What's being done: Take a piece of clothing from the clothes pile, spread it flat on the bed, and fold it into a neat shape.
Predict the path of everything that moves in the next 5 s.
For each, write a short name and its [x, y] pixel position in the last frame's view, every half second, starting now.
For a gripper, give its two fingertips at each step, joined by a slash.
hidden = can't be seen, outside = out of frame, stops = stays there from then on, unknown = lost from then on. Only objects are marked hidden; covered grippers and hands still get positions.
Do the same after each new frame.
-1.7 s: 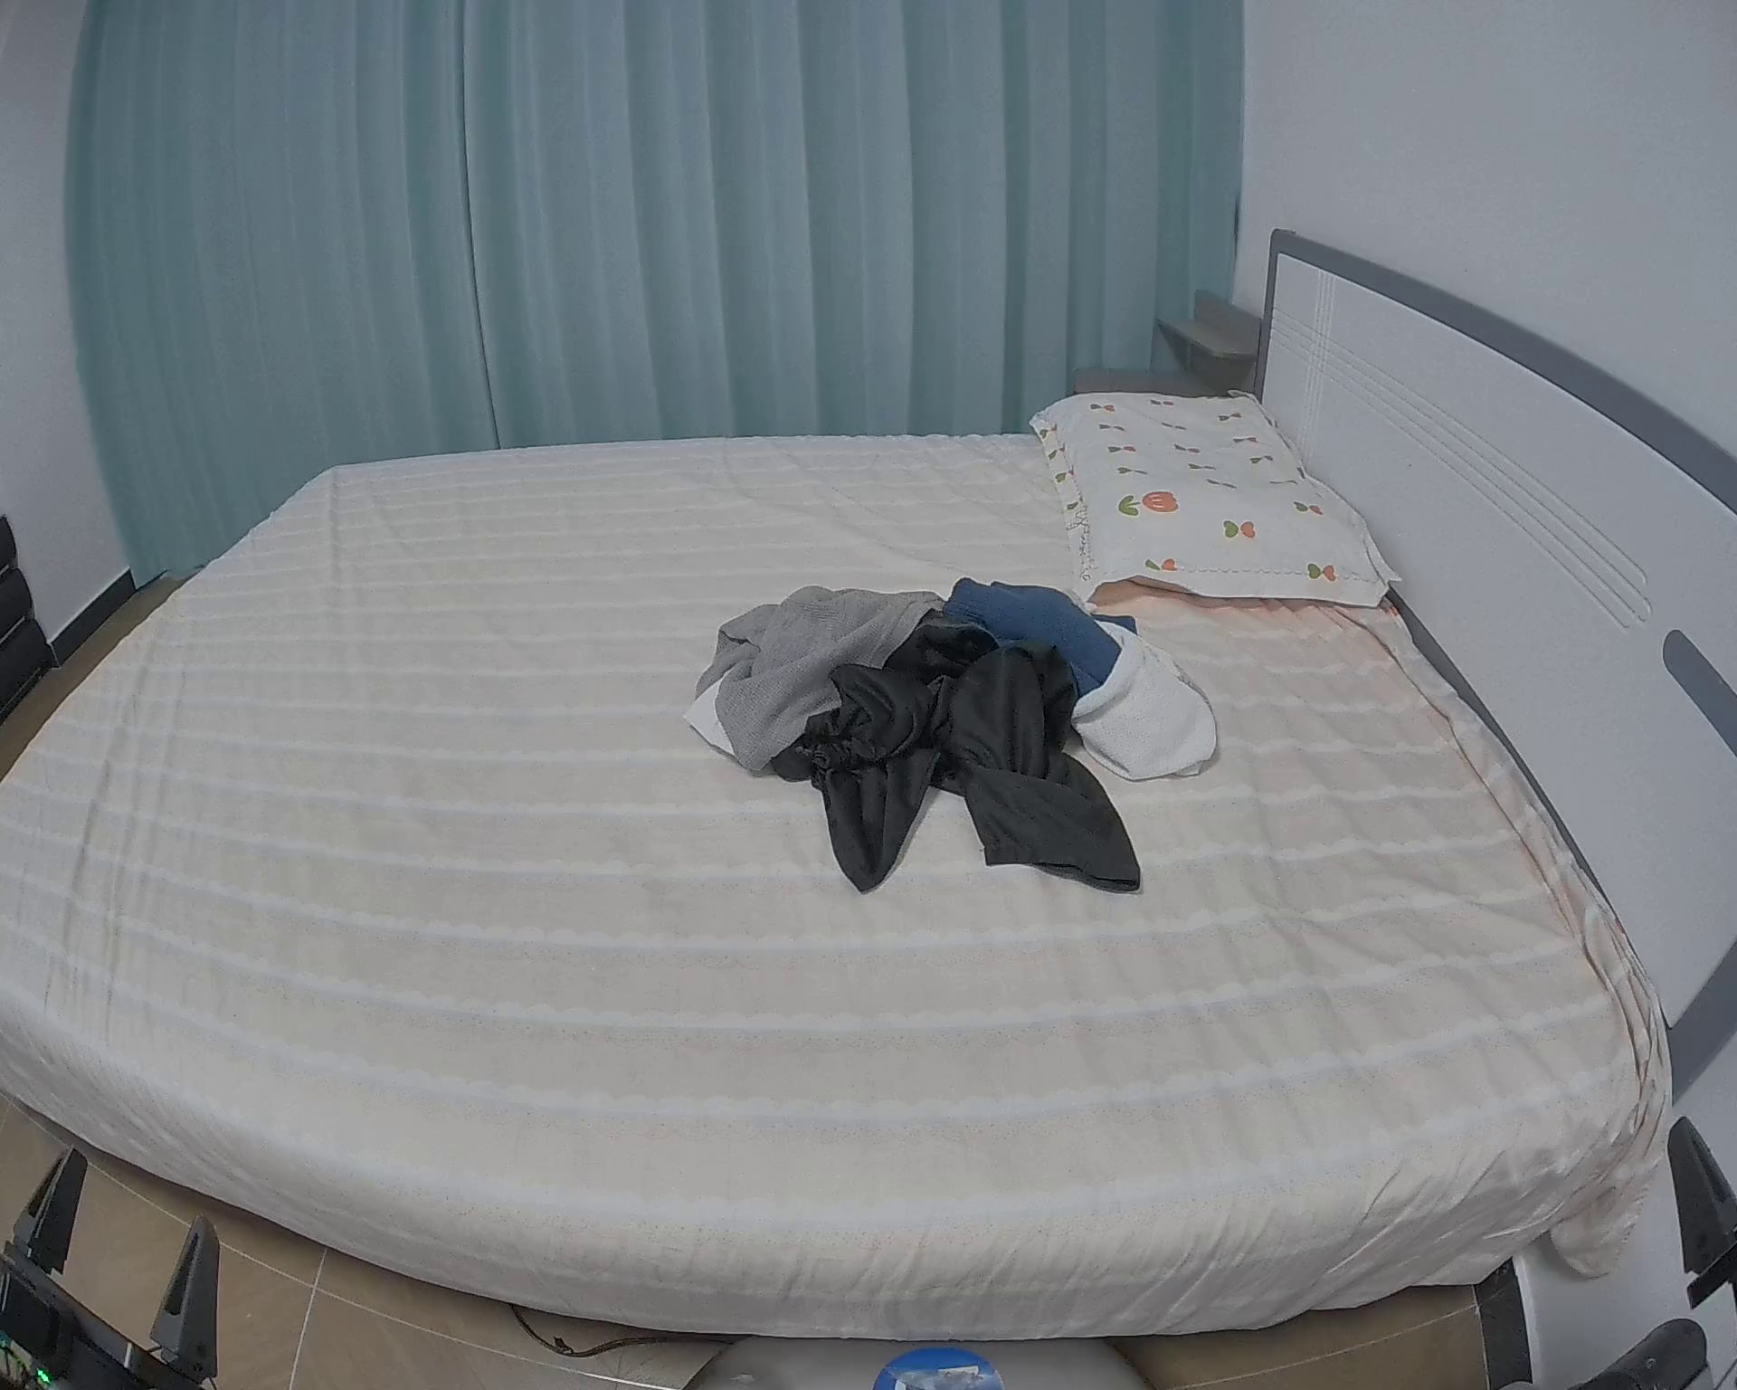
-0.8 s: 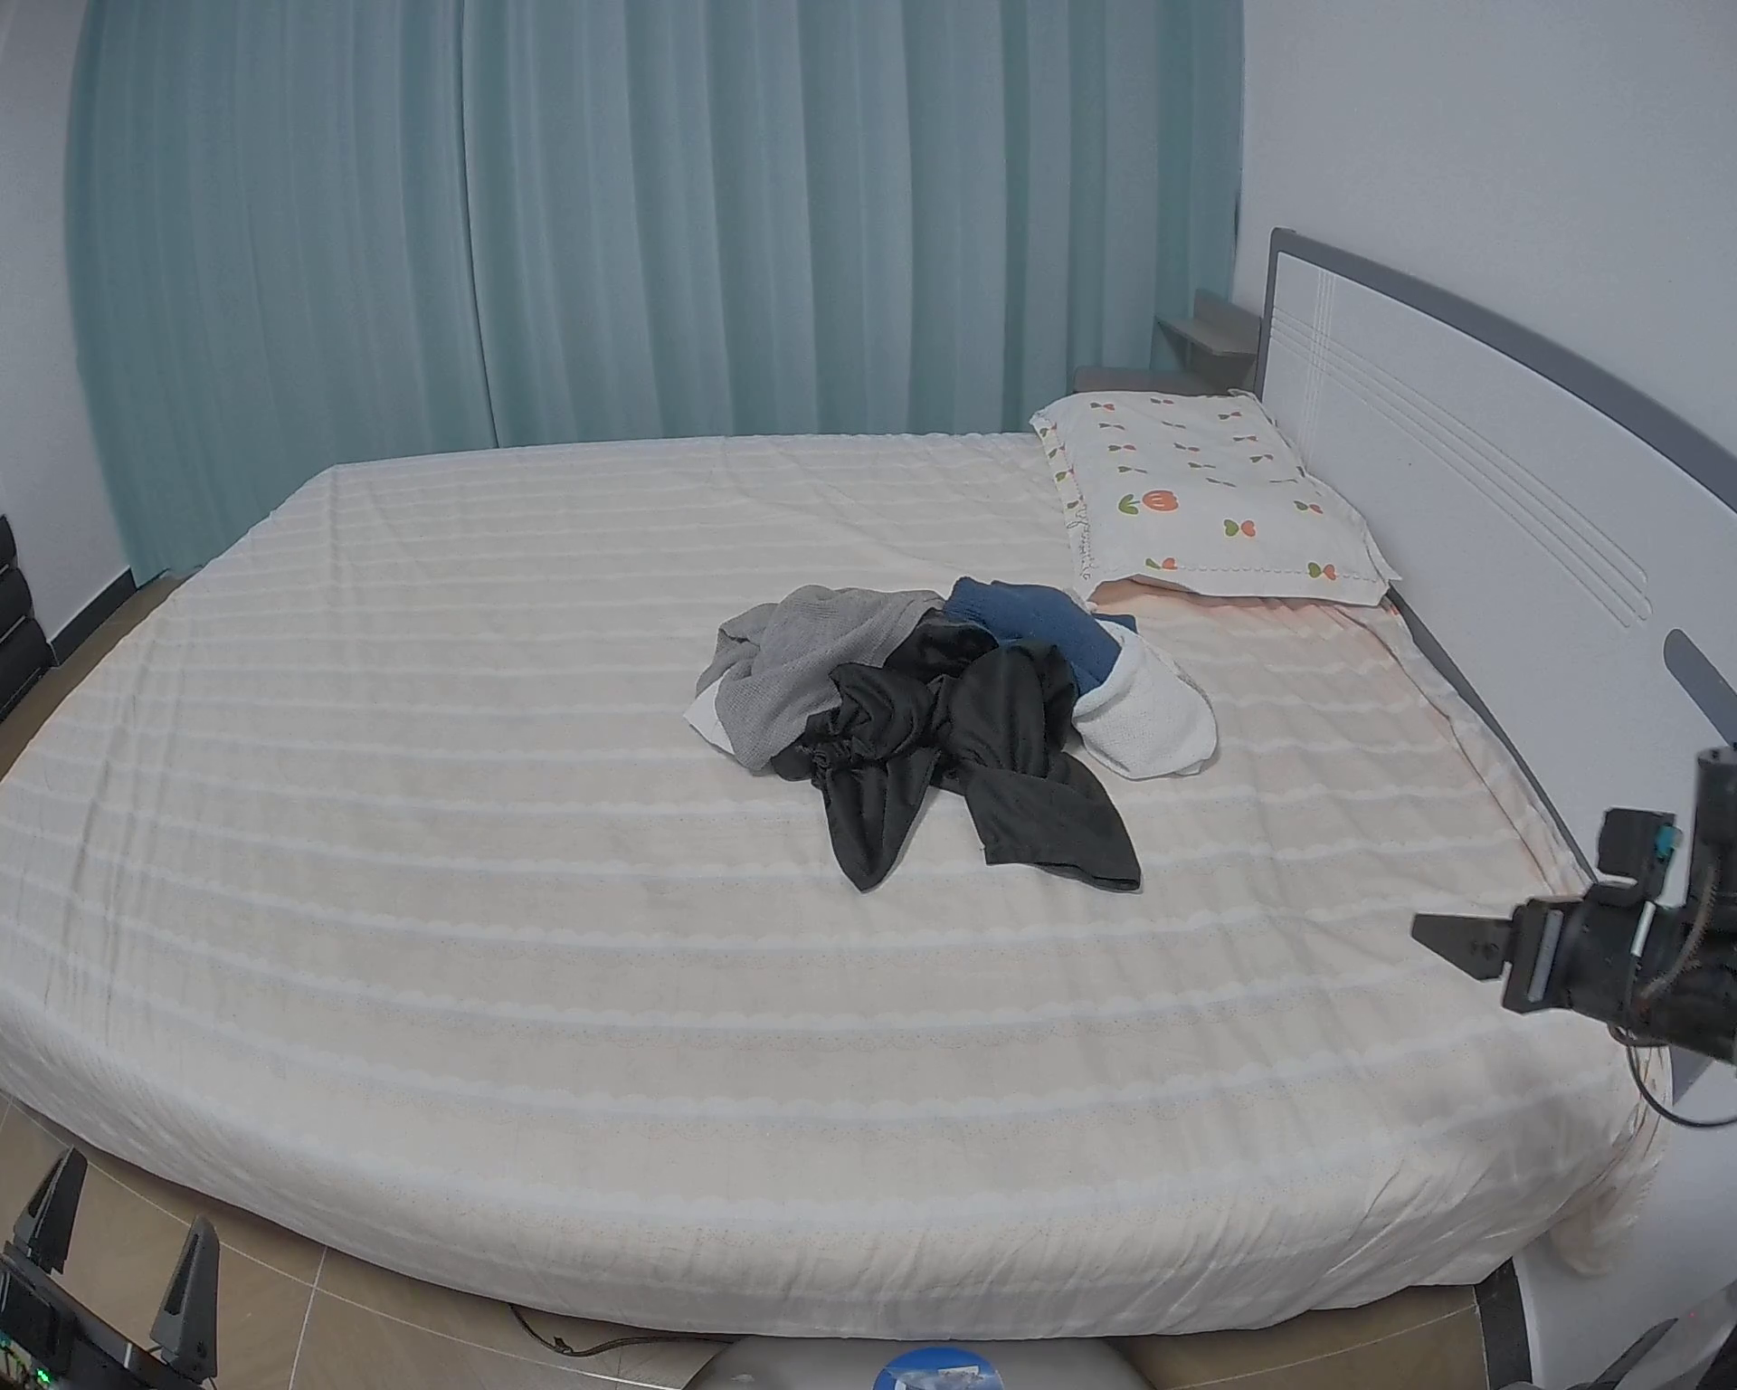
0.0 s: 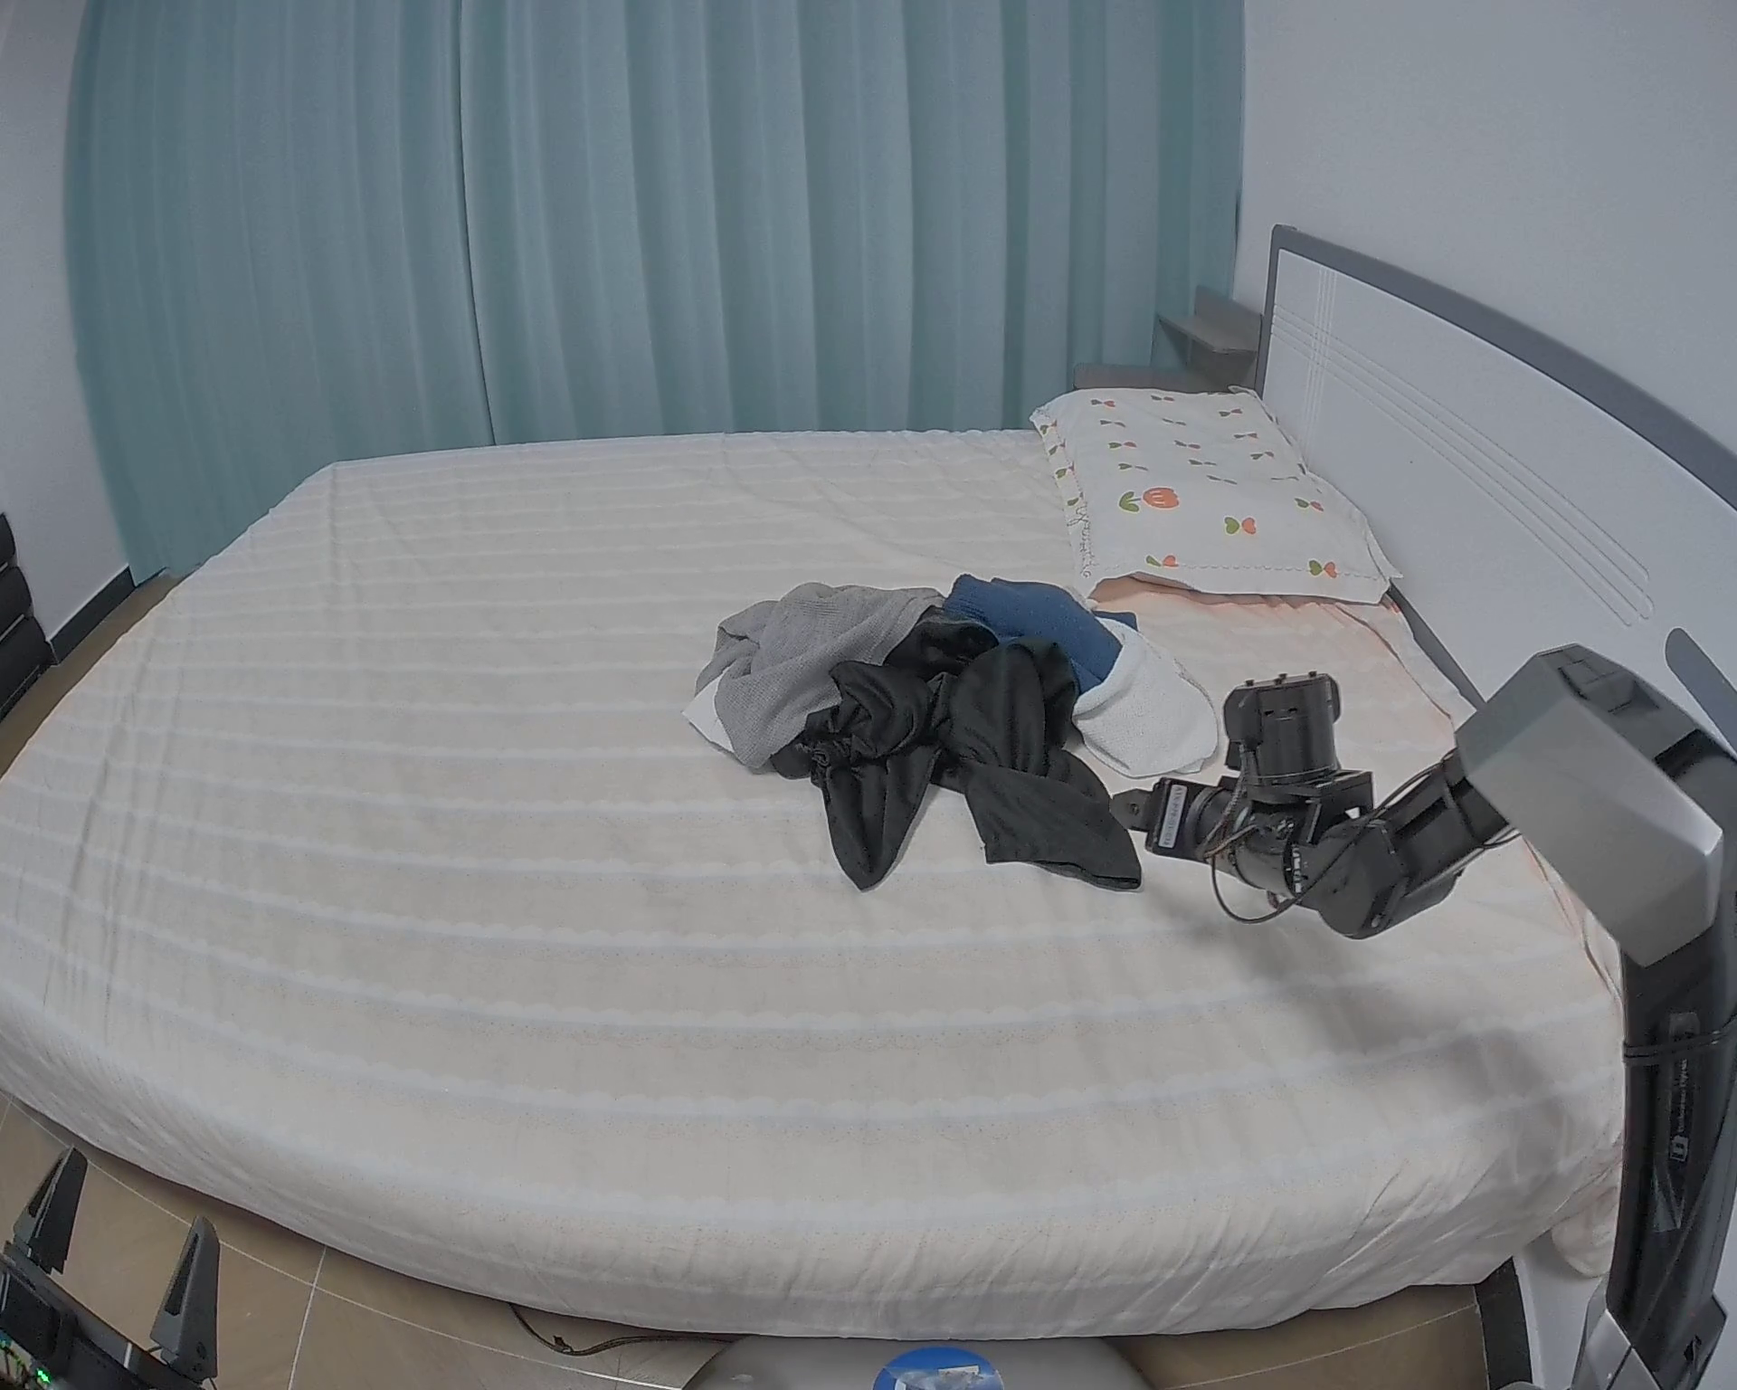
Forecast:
black T-shirt: [966, 752] [966, 752] [966, 752] [968, 753] [989, 769] [1029, 806] [1064, 844] [1102, 884] [1101, 888] [1101, 872] [1127, 835]
robot's left gripper: [83, 1156]/[205, 1223] [83, 1156]/[205, 1223] [83, 1156]/[205, 1223] [83, 1156]/[205, 1223] [83, 1156]/[205, 1223] [83, 1156]/[205, 1223] [84, 1156]/[207, 1224] [56, 1126]/[174, 1199] [106, 990]/[232, 1090] [363, 929]/[499, 996] [687, 901]/[827, 934]
robot's right gripper: [1125, 789]/[1231, 811] [1058, 818]/[1157, 843] [1075, 851]/[1103, 857] [1100, 848]/[1106, 850] [1153, 881]/[1160, 883] [1244, 940]/[1251, 943] [1295, 908]/[1300, 911] [1345, 836]/[1348, 840] [1325, 849]/[1328, 852] [1266, 747]/[1272, 750] [1254, 591]/[1260, 596]

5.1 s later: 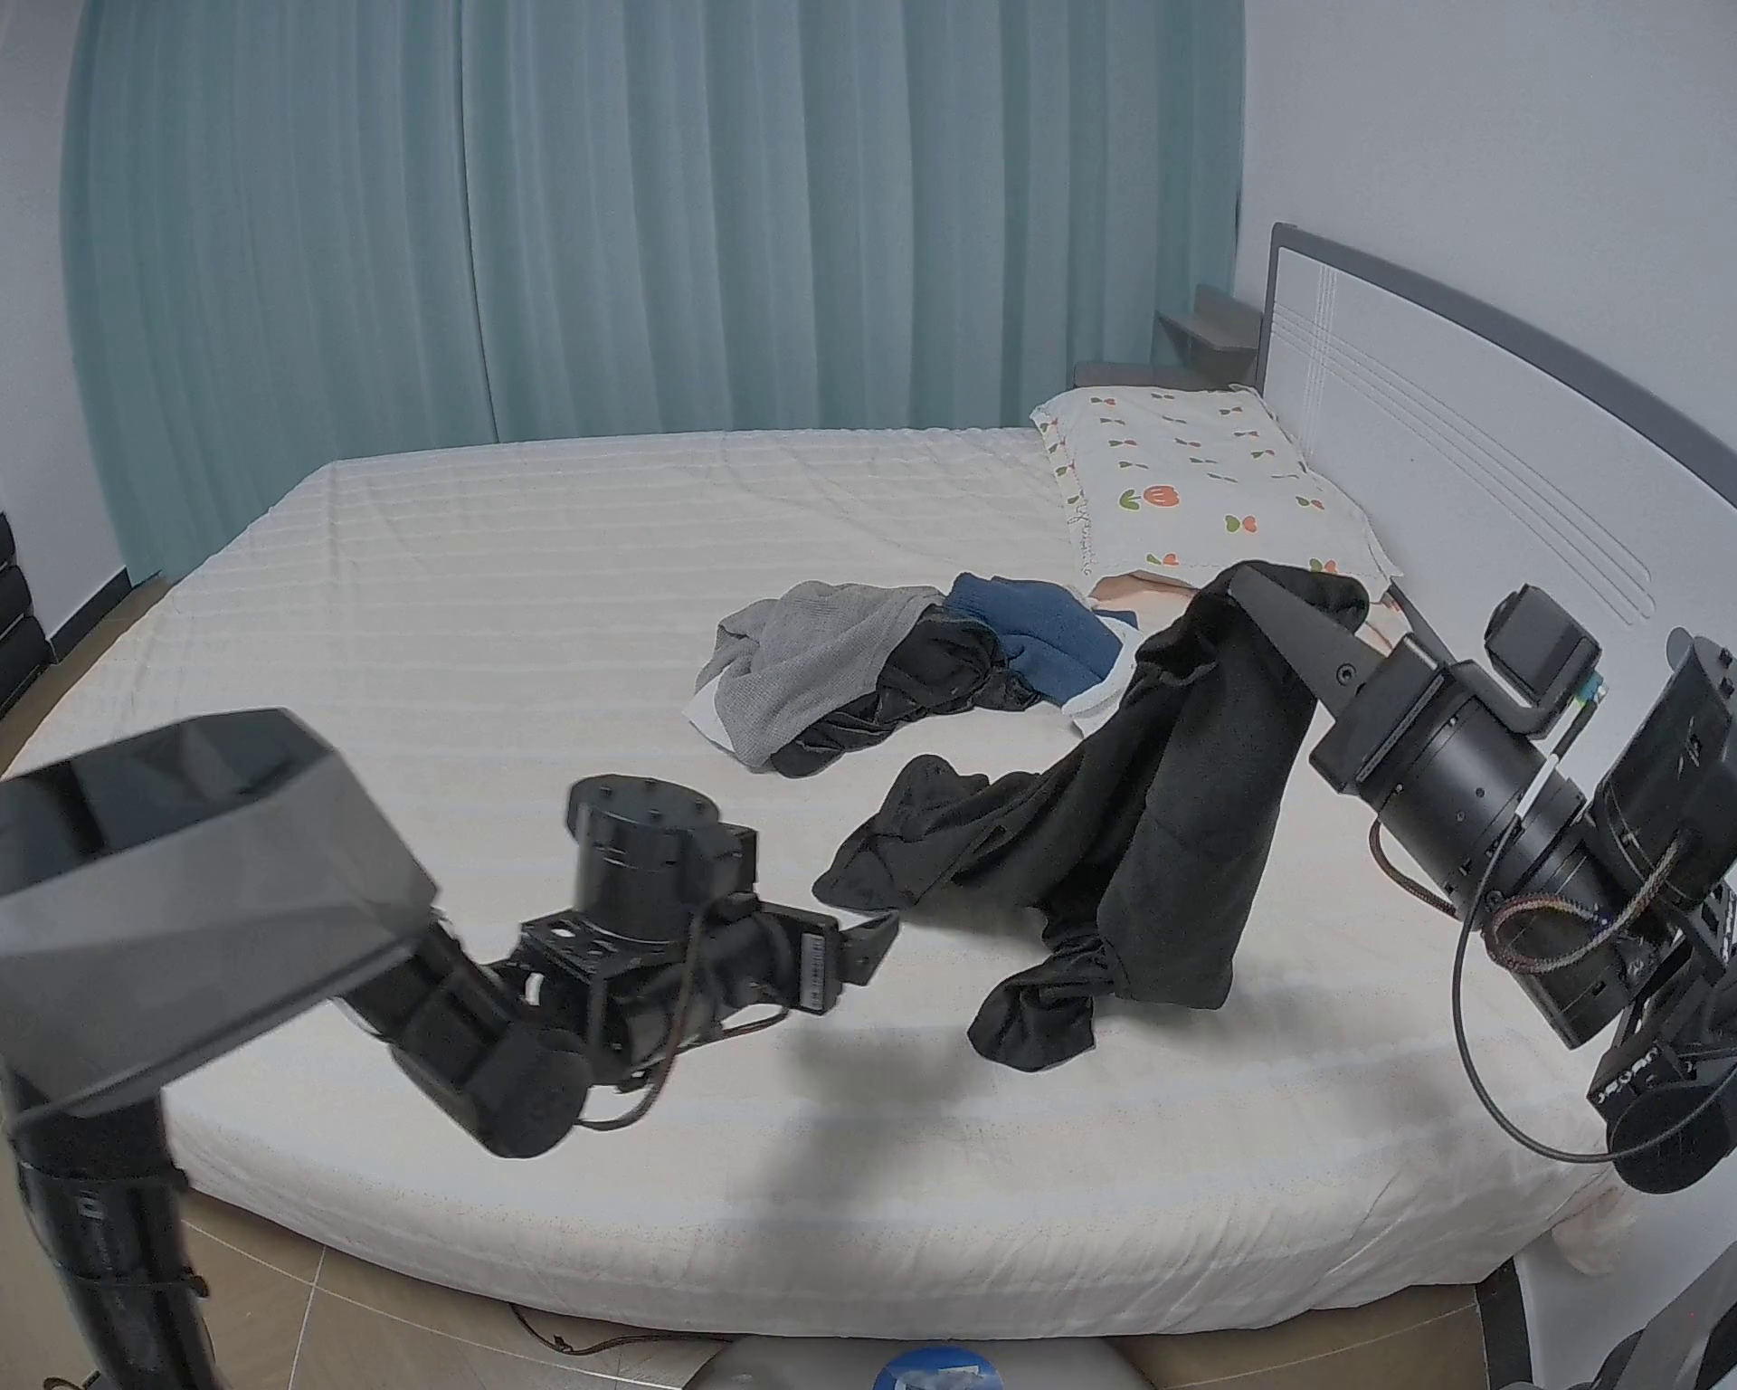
black T-shirt: [1132, 828] [1137, 839] [1142, 850] [1091, 863] [1035, 891] [988, 938] [959, 959] [959, 948] [976, 961] [999, 975] [1009, 981]
robot's left gripper: [748, 892]/[886, 920] [859, 909]/[984, 924] [847, 918]/[855, 917] [740, 798]/[749, 795] [665, 801]/[672, 795] [734, 947]/[742, 941] [742, 964]/[749, 959] [703, 946]/[710, 941] [684, 931]/[690, 925] [679, 930]/[686, 924] [669, 933]/[676, 927]
robot's right gripper: [1258, 563]/[1264, 567] [1282, 490]/[1287, 496] [1278, 533]/[1283, 538] [1250, 553]/[1256, 558] [1242, 747]/[1246, 753] [1174, 889]/[1179, 893] [1183, 896]/[1187, 901] [1186, 895]/[1191, 899] [1194, 889]/[1200, 894] [1198, 876]/[1203, 880] [1215, 846]/[1220, 851]

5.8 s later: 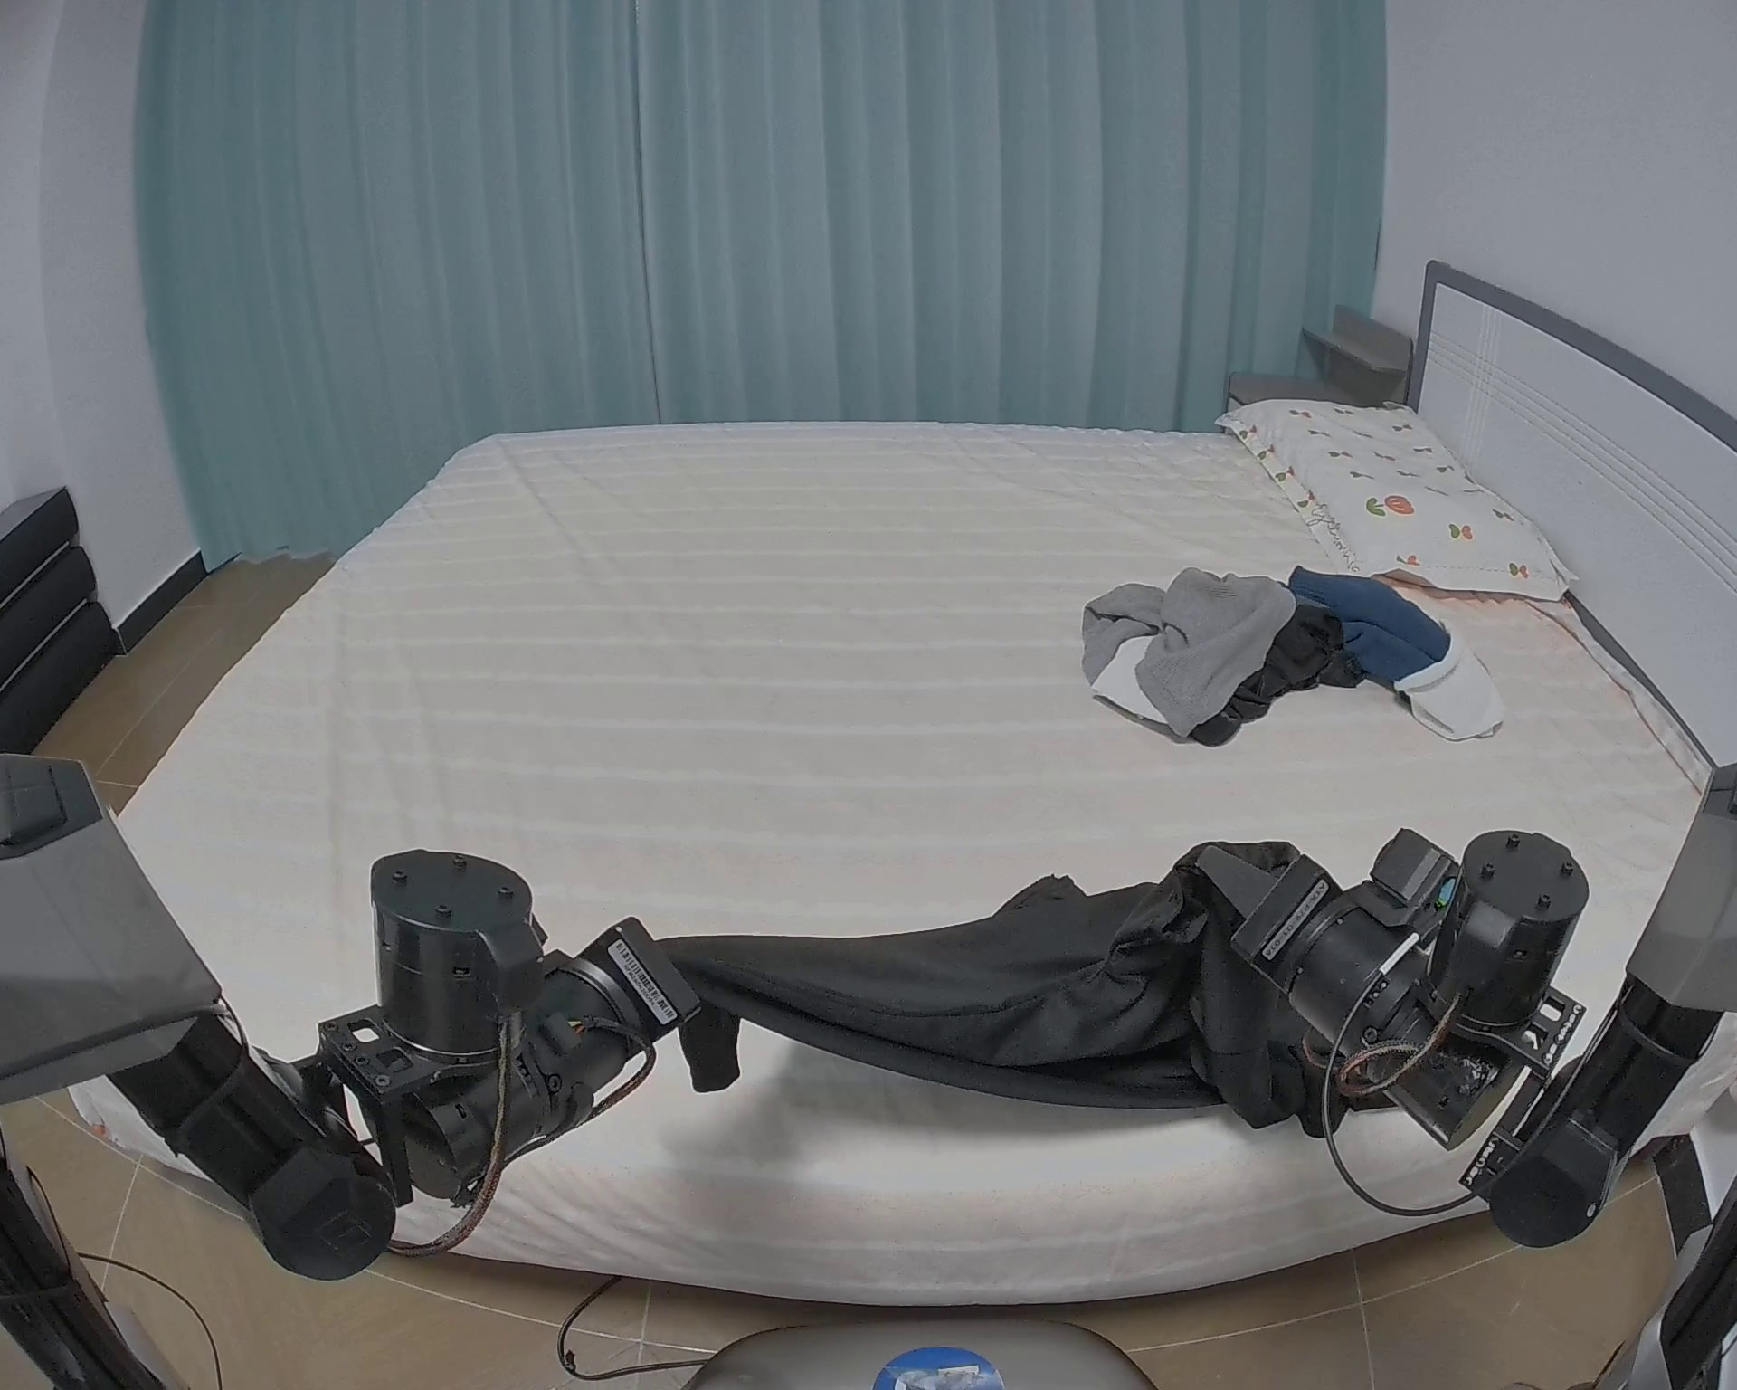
black T-shirt: [1026, 991] [1053, 974] [1080, 957] [1051, 867] [985, 728] [972, 829] [948, 975] [939, 1041] [939, 1045] [939, 1045] [938, 1029]
robot's left gripper: [679, 957]/[686, 952] [679, 963]/[686, 958] [635, 910]/[642, 905] [537, 726]/[545, 719] [465, 503]/[473, 494] [598, 595]/[605, 588] [682, 747]/[689, 742] [676, 881]/[751, 826] [621, 905]/[712, 833] [573, 963]/[668, 884] [564, 1066]/[656, 981]
robot's right gripper: [1215, 844]/[1220, 849] [1210, 844]/[1215, 849] [1292, 724]/[1296, 728] [1463, 374]/[1467, 383] [1518, 188]/[1522, 198] [1332, 325]/[1338, 332] [1186, 606]/[1192, 609] [1118, 764]/[1202, 800] [1201, 750]/[1288, 794] [1250, 836]/[1327, 897] [1261, 929]/[1328, 990]

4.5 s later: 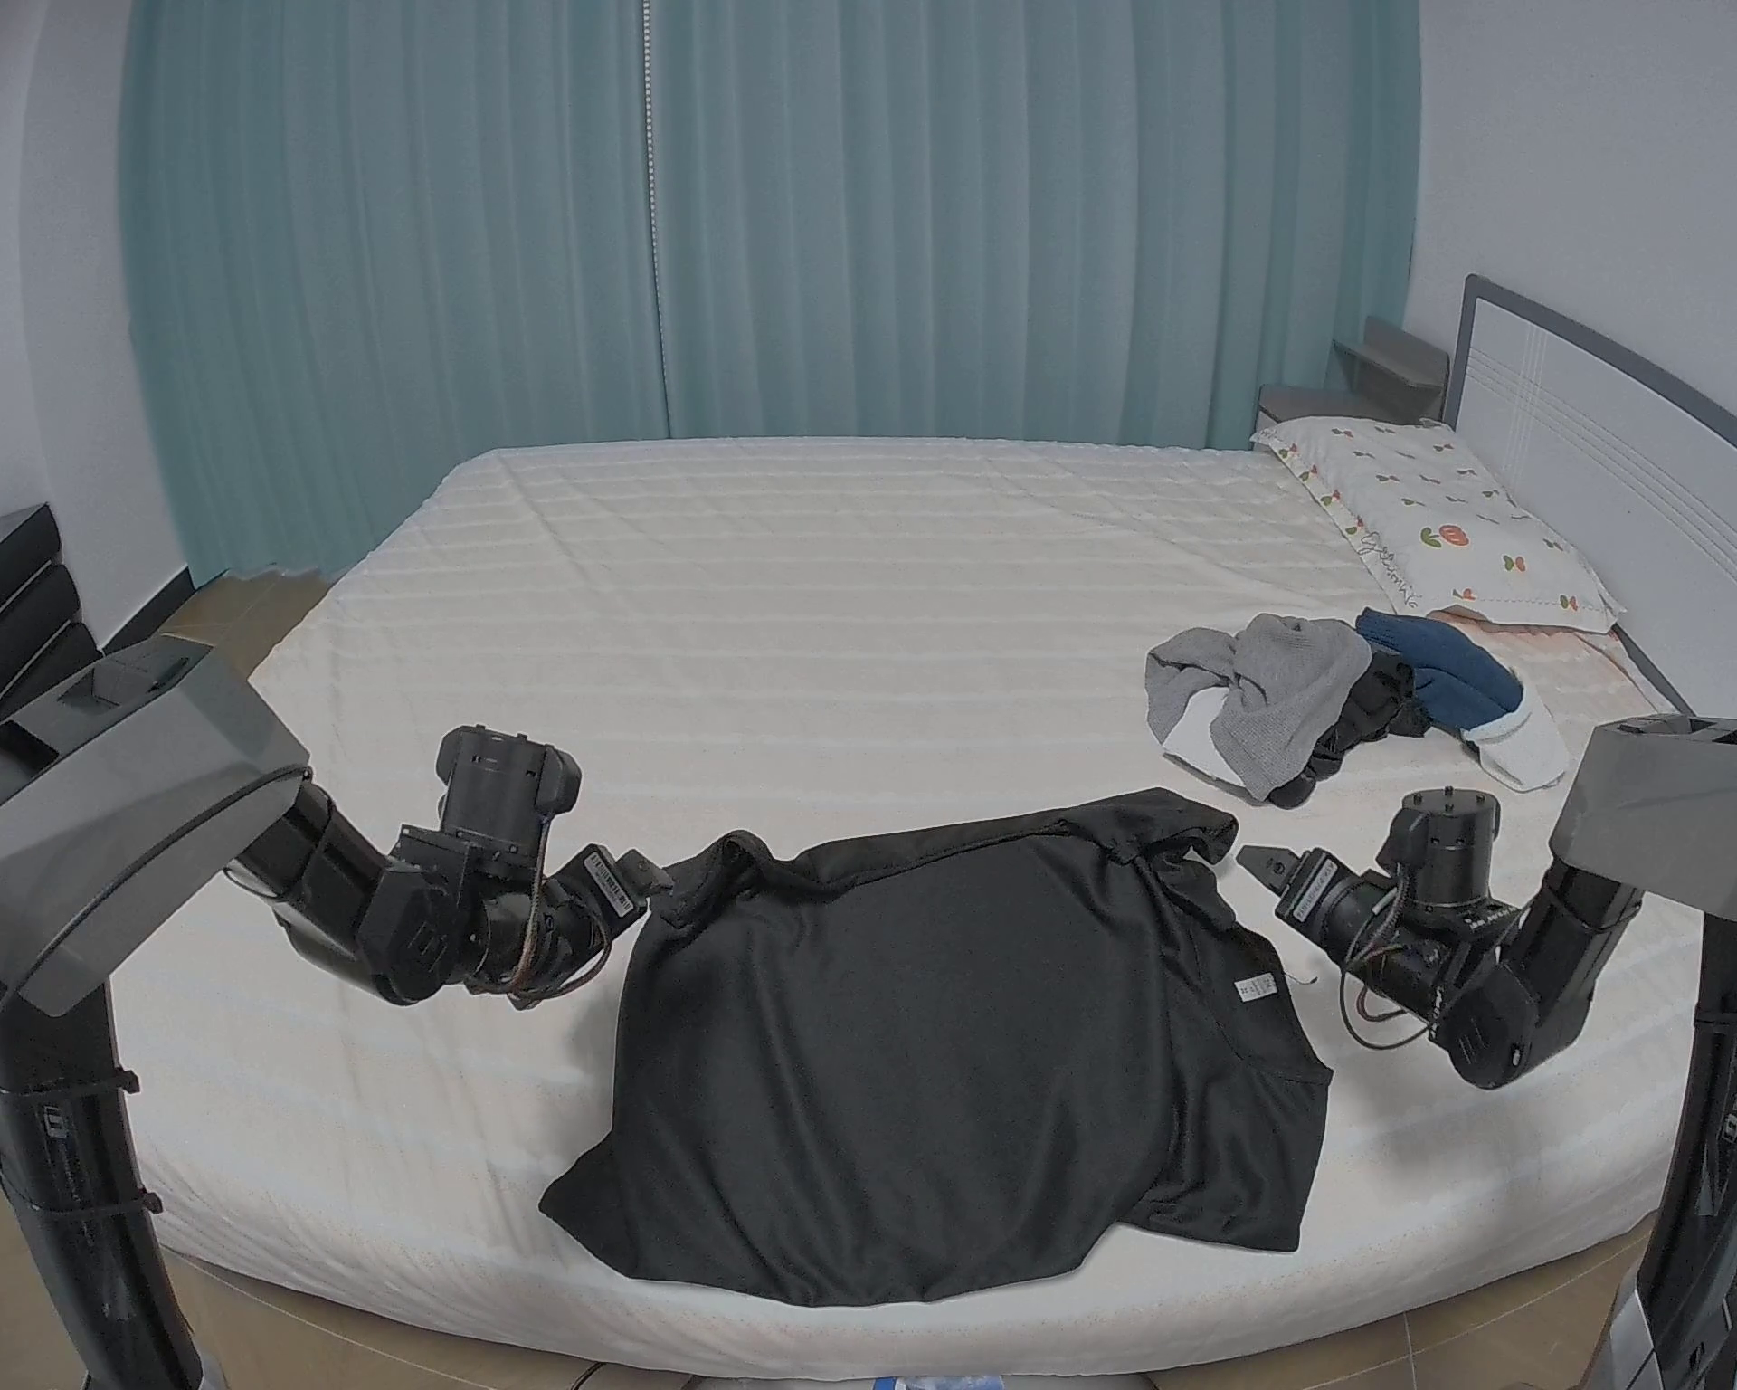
black T-shirt: [939, 1045] [938, 1027] [937, 998] [911, 994] [888, 979] [866, 963] [863, 938] stops
robot's left gripper: [571, 969]/[666, 890] [563, 1073]/[655, 987] [568, 1131]/[657, 1047] [577, 1149]/[668, 1066] [574, 1149]/[668, 1068] [571, 1146]/[665, 1064] [517, 1115]/[609, 1036] [490, 1107]/[574, 1028] [499, 1066]/[534, 1026] [489, 1059]/[494, 1055] [427, 1035]/[432, 1032]
robot's right gripper: [1251, 843]/[1329, 904] [1259, 938]/[1325, 1000] [1230, 991]/[1292, 1058] [1225, 997]/[1285, 1067] [1224, 999]/[1285, 1068] [1206, 1019]/[1271, 1084] [1201, 1023]/[1266, 1088] [1191, 1033]/[1257, 1097] [1190, 1032]/[1256, 1096] [1201, 1010]/[1267, 1076] [1176, 1000]/[1256, 1051]

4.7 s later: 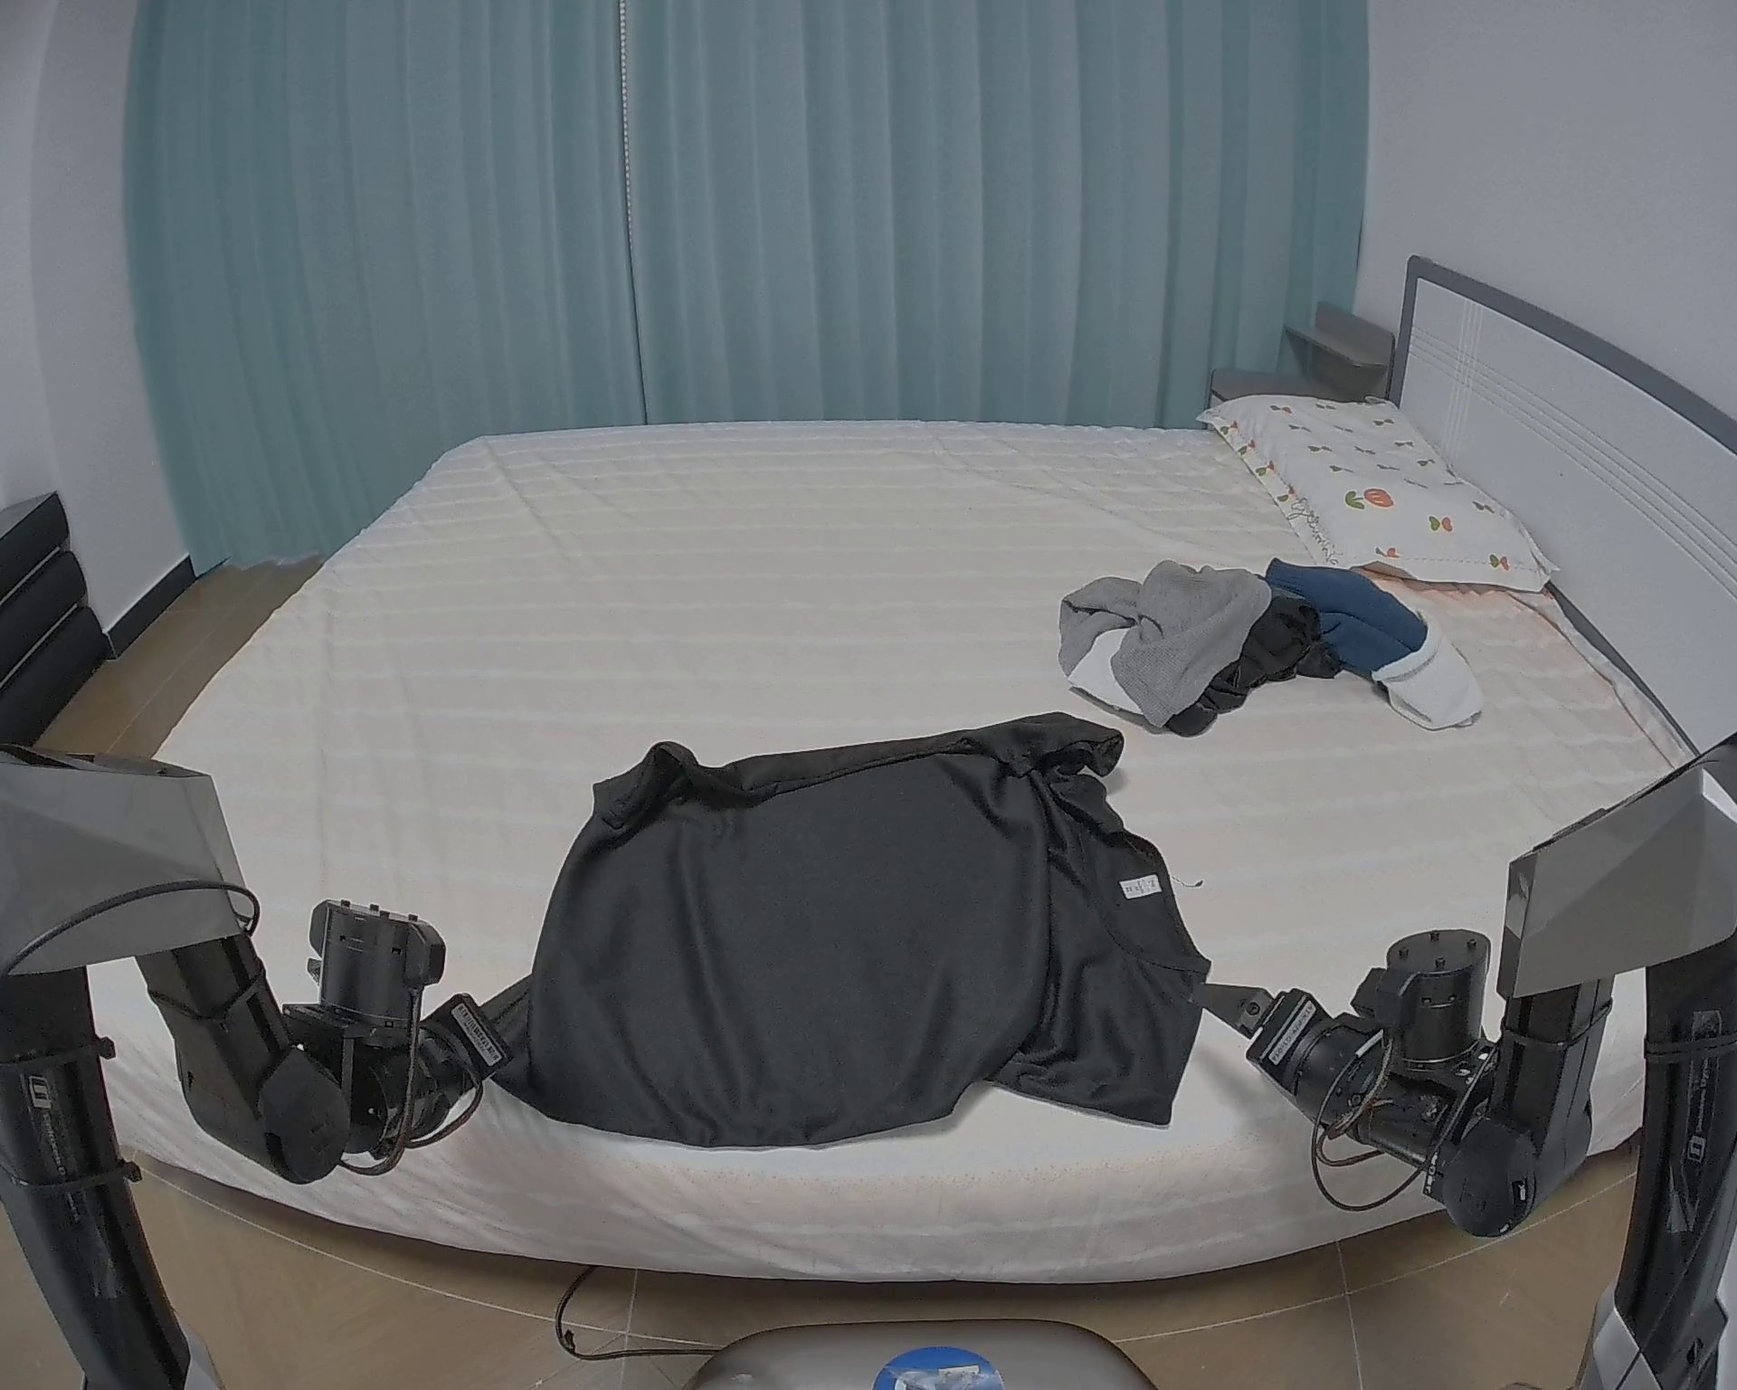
black T-shirt: [858, 934] [854, 928] [851, 922] [851, 909] [852, 896] [852, 896] [852, 896] [855, 901] [858, 907] [862, 926] [867, 945]
robot's left gripper: [470, 1056]/[475, 1052] [425, 1030]/[430, 1026] [430, 1021]/[435, 1016] [414, 989]/[418, 985] [412, 991]/[416, 987] [421, 1009]/[425, 1004] [423, 1013]/[427, 1009] [424, 1013]/[428, 1009] [416, 1014]/[421, 1010] [396, 1062]/[402, 1059] [404, 1102]/[409, 1100]
robot's right gripper: [1204, 982]/[1269, 1048] [1159, 1001]/[1244, 1046] [1141, 963]/[1177, 981] [1174, 856]/[1177, 859] [1164, 820]/[1177, 832] [1172, 836]/[1230, 894] [1107, 958]/[1176, 996] [1090, 975]/[1137, 998] [1162, 1022]/[1166, 1024] [1238, 1003]/[1242, 1004] [1260, 1028]/[1265, 1028]

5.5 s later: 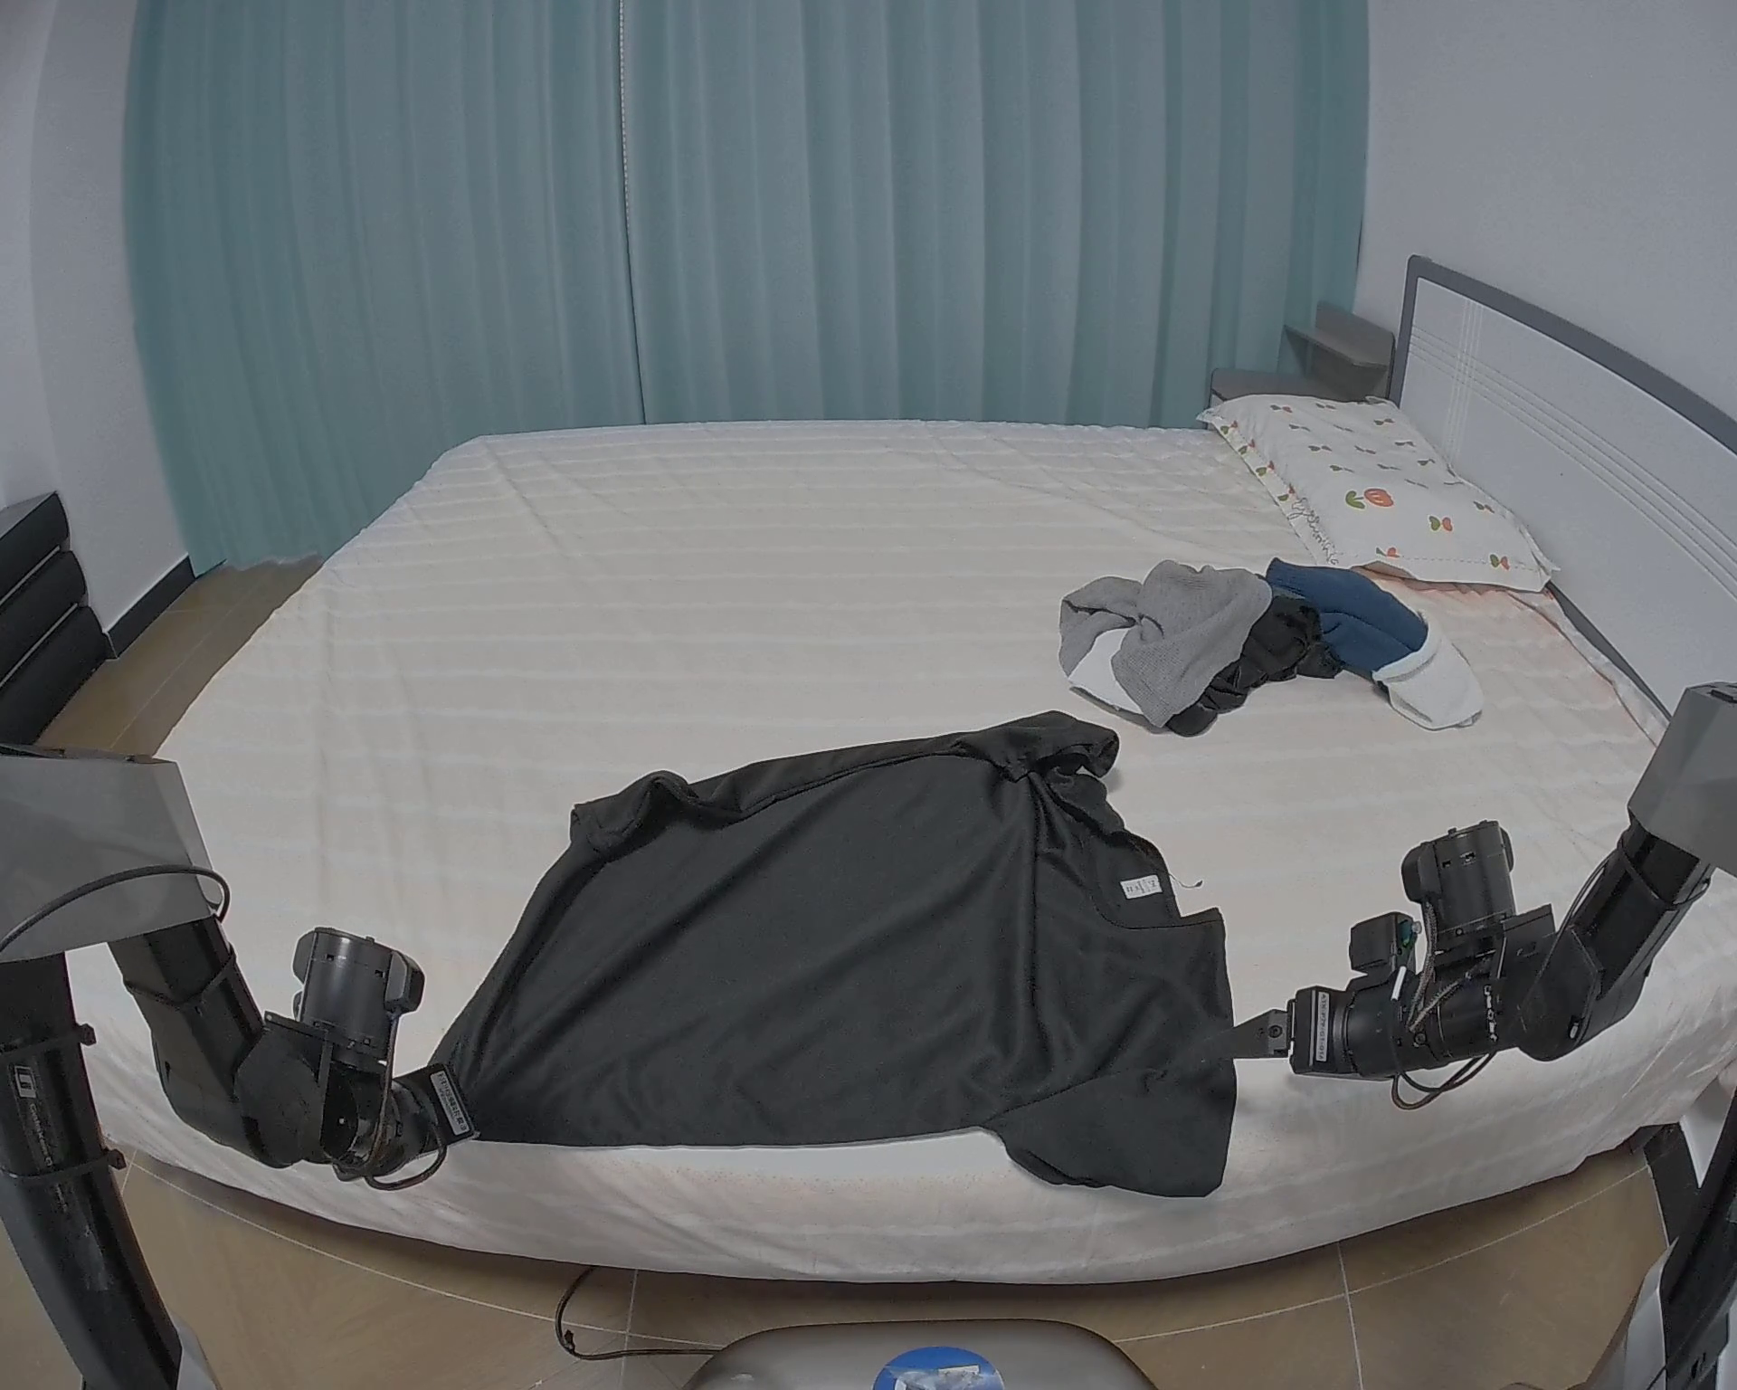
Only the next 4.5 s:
black T-shirt: [871, 964] [874, 964] [877, 964] [931, 969] [939, 1013] [938, 1018] [937, 1023] [936, 1029] [923, 1023] [909, 1018]
robot's left gripper: [426, 1130]/[438, 1126] [372, 1107]/[475, 1062] [375, 1074]/[471, 1014] [391, 1072]/[483, 1006] [436, 1050]/[526, 973] [507, 933]/[590, 850] [586, 873]/[660, 794] [616, 894]/[685, 824] [623, 846]/[627, 842] [566, 829]/[569, 825]
robot's right gripper: [1210, 1036]/[1295, 1047] [1197, 991]/[1279, 1023] [1196, 957]/[1272, 1005] [1193, 944]/[1268, 996] [1190, 931]/[1263, 989] [1182, 907]/[1245, 976] [1180, 900]/[1235, 975] stops

